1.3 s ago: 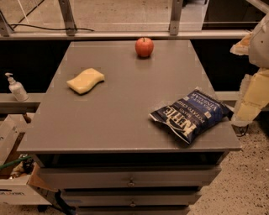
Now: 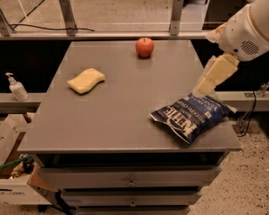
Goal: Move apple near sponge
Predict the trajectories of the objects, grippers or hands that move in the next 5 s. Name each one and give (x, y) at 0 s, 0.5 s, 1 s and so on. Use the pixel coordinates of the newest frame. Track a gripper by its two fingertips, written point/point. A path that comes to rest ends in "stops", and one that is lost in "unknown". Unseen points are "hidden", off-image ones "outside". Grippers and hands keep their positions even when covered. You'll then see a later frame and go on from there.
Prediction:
red apple: (145, 47) (145, 47) (145, 47) (145, 47) (145, 47) (144, 47) (144, 47) (143, 46) (142, 43) (134, 48) (119, 57)
robot gripper: (198, 94)/(208, 37) (171, 79)/(188, 36) (151, 68)/(171, 37) (139, 60)/(159, 37) (134, 56)/(152, 37) (132, 54)/(147, 38) (136, 57)/(142, 42) (138, 53)/(141, 42) (139, 50)/(140, 39) (132, 56)/(132, 43) (119, 66)/(119, 51)

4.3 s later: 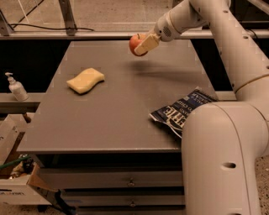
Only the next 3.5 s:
red apple: (139, 45) (124, 54) (114, 64) (107, 74) (105, 79) stops
robot gripper: (137, 52)/(137, 41) (124, 62)/(123, 49) (115, 73)/(113, 58) (107, 83)/(106, 68) (106, 88)/(104, 73) (106, 88)/(104, 73) (107, 91)/(106, 69) (109, 94)/(109, 62)

